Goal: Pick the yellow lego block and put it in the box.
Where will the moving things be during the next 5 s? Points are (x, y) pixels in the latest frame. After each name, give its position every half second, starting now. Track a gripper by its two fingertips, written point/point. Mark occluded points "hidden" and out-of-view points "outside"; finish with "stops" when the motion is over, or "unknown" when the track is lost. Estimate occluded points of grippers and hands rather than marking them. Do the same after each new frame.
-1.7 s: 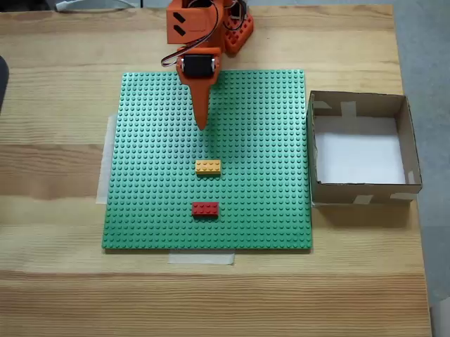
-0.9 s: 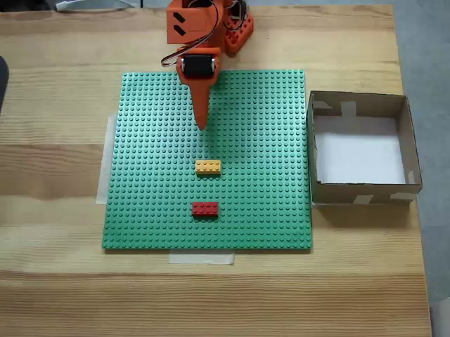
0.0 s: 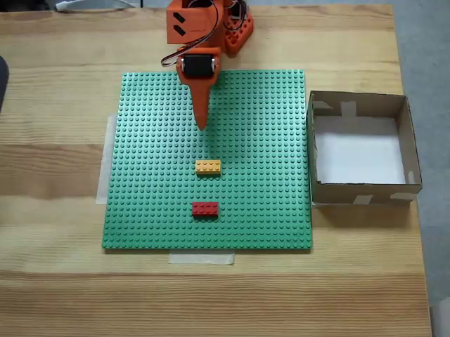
orange robot gripper: (202, 129)/(202, 126) (202, 129)/(202, 126) (202, 129)/(202, 126) (201, 129)/(201, 126) (203, 125)/(203, 123) (204, 123)/(204, 120) (203, 140)/(203, 131) (205, 174)/(205, 153) (206, 182)/(206, 158) stops

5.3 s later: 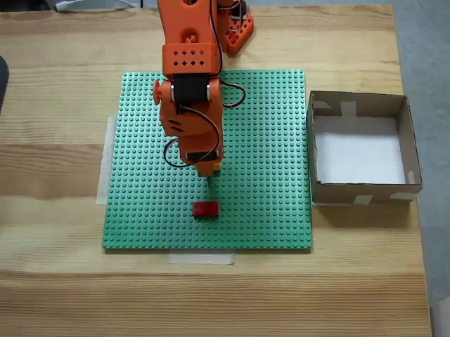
yellow lego block: (208, 164) (206, 153) (218, 128) (278, 72) (326, 62) (381, 83) (400, 113) (382, 129) (366, 144) (363, 151) (359, 158)
orange robot gripper: (207, 176)/(207, 159) (205, 165)/(205, 149) (219, 139)/(217, 124) (283, 80)/(278, 69) (330, 66)/(322, 59) (393, 84)/(376, 80) (414, 118)/(396, 109) (393, 136)/(376, 125) (376, 153)/(361, 140) (372, 157)/(358, 147) (387, 163)/(362, 149)

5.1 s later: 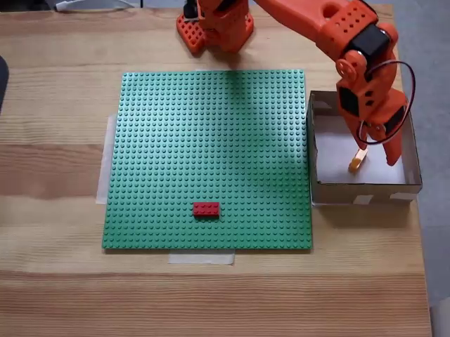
orange robot gripper: (392, 164)/(364, 148) (397, 138)/(369, 128) (369, 100)/(357, 100) (293, 116)/(289, 114) (235, 112)/(234, 110) (213, 108)/(213, 106) (200, 109)/(201, 107) (201, 117)/(201, 115) (201, 131)/(201, 128) stops

